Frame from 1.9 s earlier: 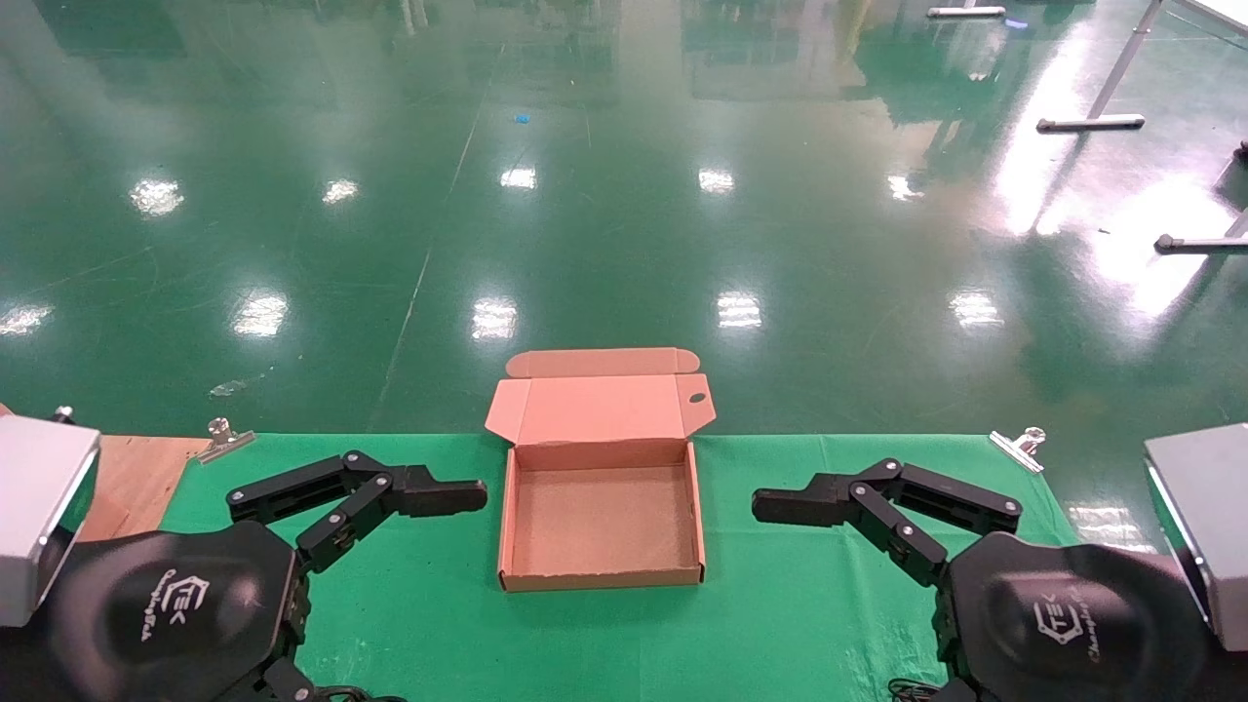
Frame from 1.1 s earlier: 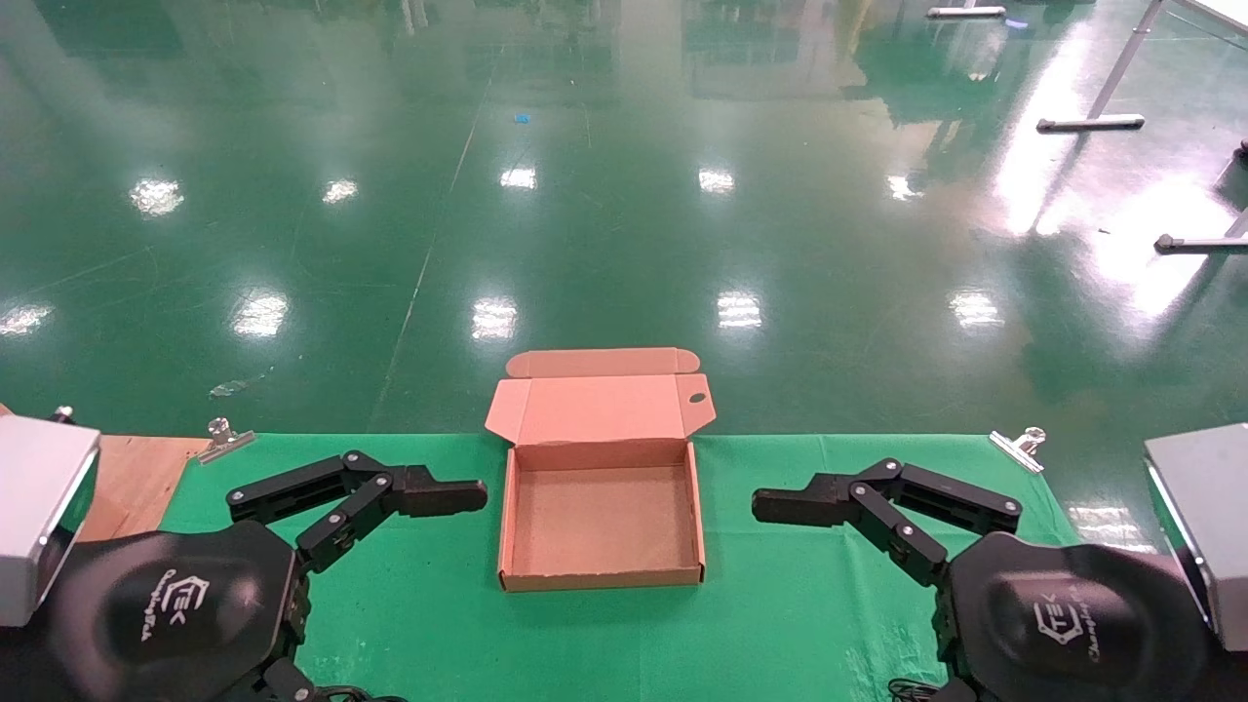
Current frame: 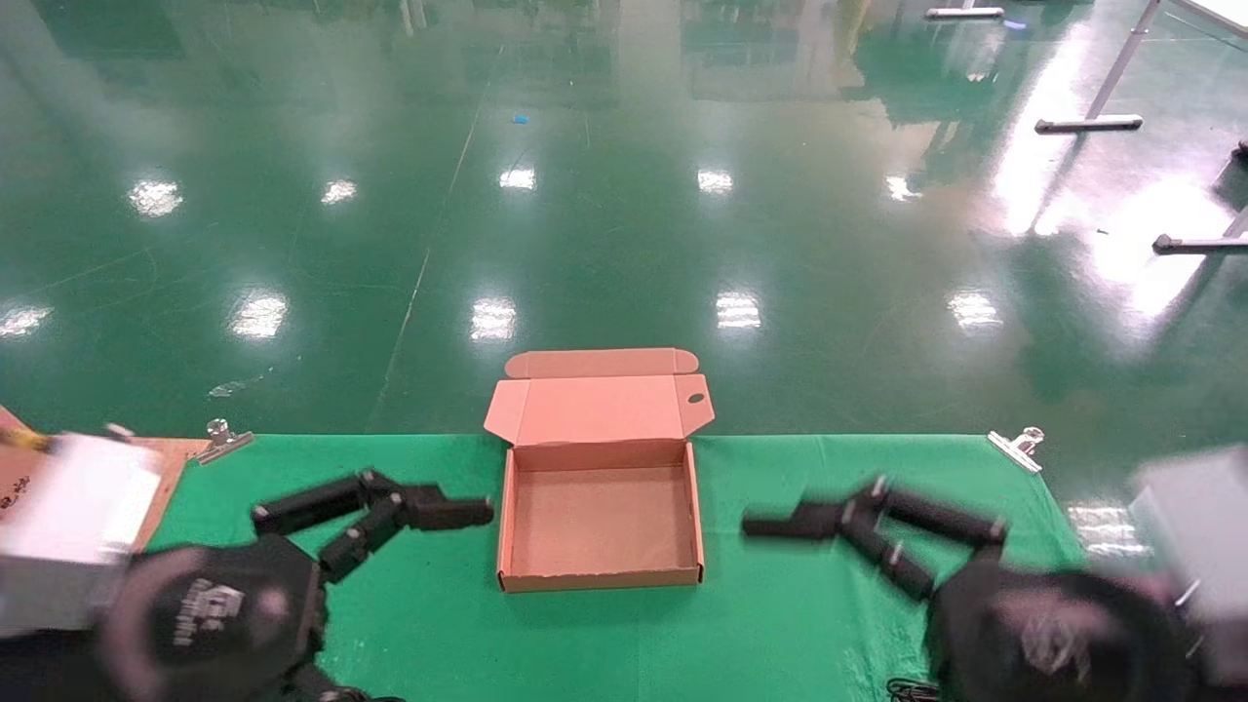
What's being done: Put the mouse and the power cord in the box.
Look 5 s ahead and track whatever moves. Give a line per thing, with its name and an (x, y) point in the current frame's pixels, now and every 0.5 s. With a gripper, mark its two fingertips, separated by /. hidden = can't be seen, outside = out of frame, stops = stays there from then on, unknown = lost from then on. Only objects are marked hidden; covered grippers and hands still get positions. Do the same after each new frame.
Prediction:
black bundled power cord: (343, 698) (343, 698) (343, 698) (343, 698) (343, 698) (343, 698) (336, 699) (342, 672) (384, 561) (481, 415) (544, 413)
black wired mouse: (946, 698) (946, 698) (946, 698) (946, 698) (946, 698) (946, 698) (946, 699) (966, 672) (903, 572) (721, 447) (696, 437)
robot's left gripper: outside/(472, 549) outside/(415, 637) outside/(329, 656) outside/(328, 657) outside/(329, 664) outside/(329, 672) outside/(334, 695) outside/(340, 681) (368, 568)/(373, 549) (466, 420)/(469, 401) (531, 413)/(533, 396)
robot's right gripper: outside/(757, 616) outside outside/(908, 652) outside/(932, 655) outside/(955, 661) outside/(963, 672) outside/(965, 691) (965, 694)/(959, 681) (881, 562)/(878, 554) (743, 438)/(741, 430) (731, 419)/(729, 411)

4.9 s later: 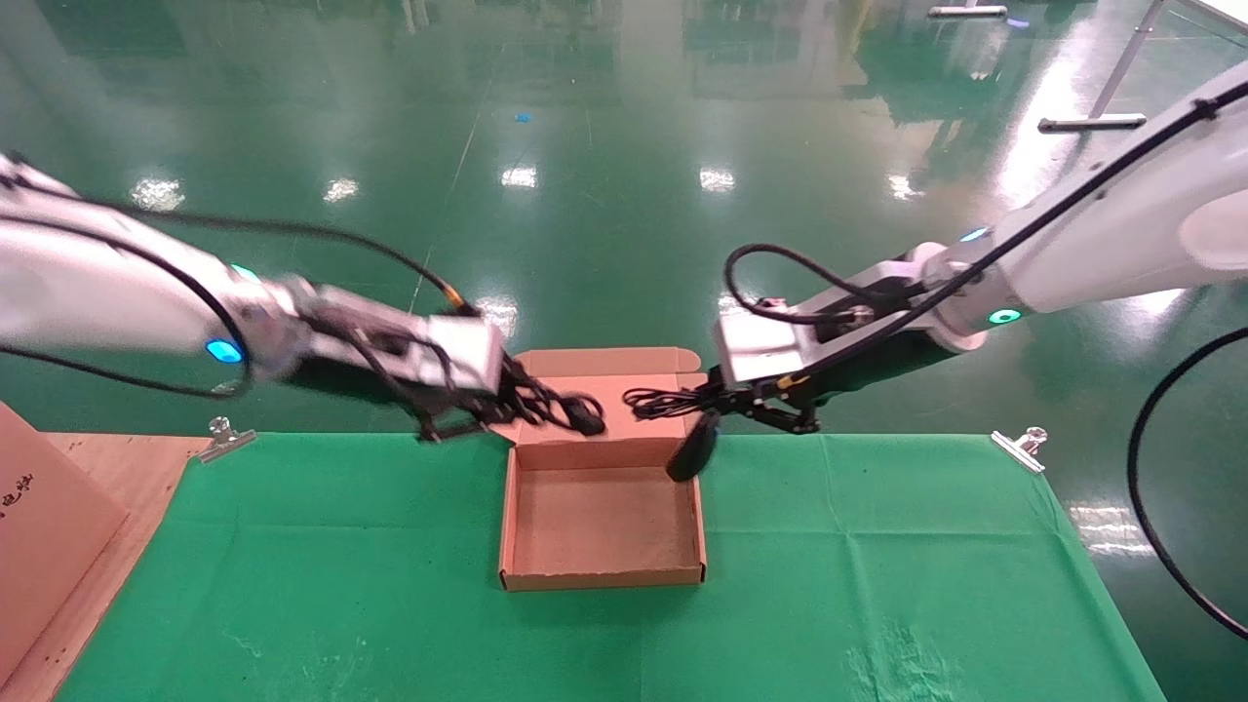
black bundled power cord: (534, 404) (582, 448) (615, 482) (628, 517) (628, 530) stops
black wired mouse: (683, 433) (748, 455) (774, 476) (767, 485) (712, 474) (627, 454) (621, 473) (636, 504) (643, 506) stops
robot's left gripper: (519, 409)/(522, 391) (573, 454)/(573, 438) (614, 500)/(614, 485) (617, 502)/(616, 479) (558, 470)/(550, 423) (443, 448)/(423, 378) (417, 484)/(396, 409) (420, 493)/(399, 418) (421, 492)/(400, 417) (444, 489)/(419, 410) (472, 491)/(444, 404)
robot's right gripper: (723, 421)/(721, 413) (778, 431)/(775, 423) (801, 465)/(799, 457) (779, 473)/(777, 465) (707, 459)/(705, 451) (640, 438)/(638, 431) (627, 476)/(625, 470) (626, 491)/(623, 485) (629, 495)/(624, 478) (622, 542)/(615, 496) (605, 596)/(614, 515)

